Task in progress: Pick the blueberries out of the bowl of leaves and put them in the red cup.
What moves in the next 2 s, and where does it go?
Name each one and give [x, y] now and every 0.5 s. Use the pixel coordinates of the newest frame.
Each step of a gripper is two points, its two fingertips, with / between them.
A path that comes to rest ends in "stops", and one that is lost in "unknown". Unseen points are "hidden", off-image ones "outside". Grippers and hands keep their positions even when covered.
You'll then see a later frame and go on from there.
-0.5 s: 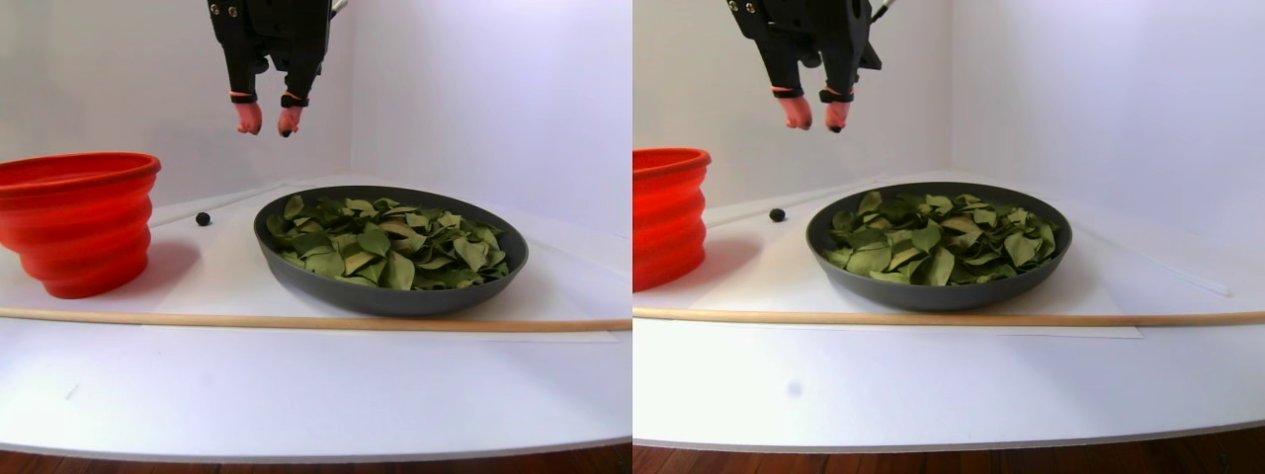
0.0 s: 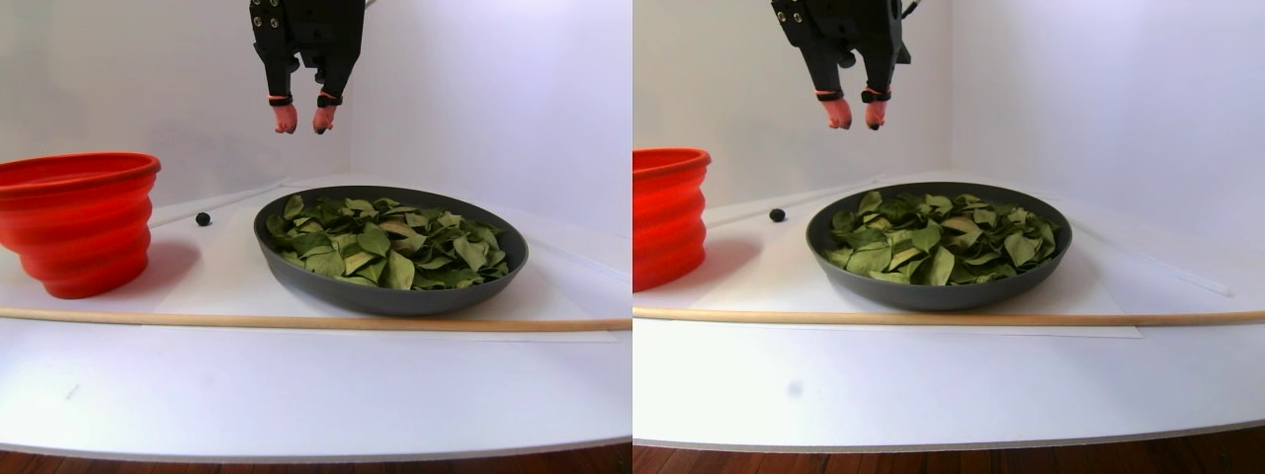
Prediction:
gripper: [287, 132]/[320, 132] [318, 136]/[350, 136] [341, 142]/[372, 139] [363, 148]/[393, 144] [379, 154]/[409, 148]

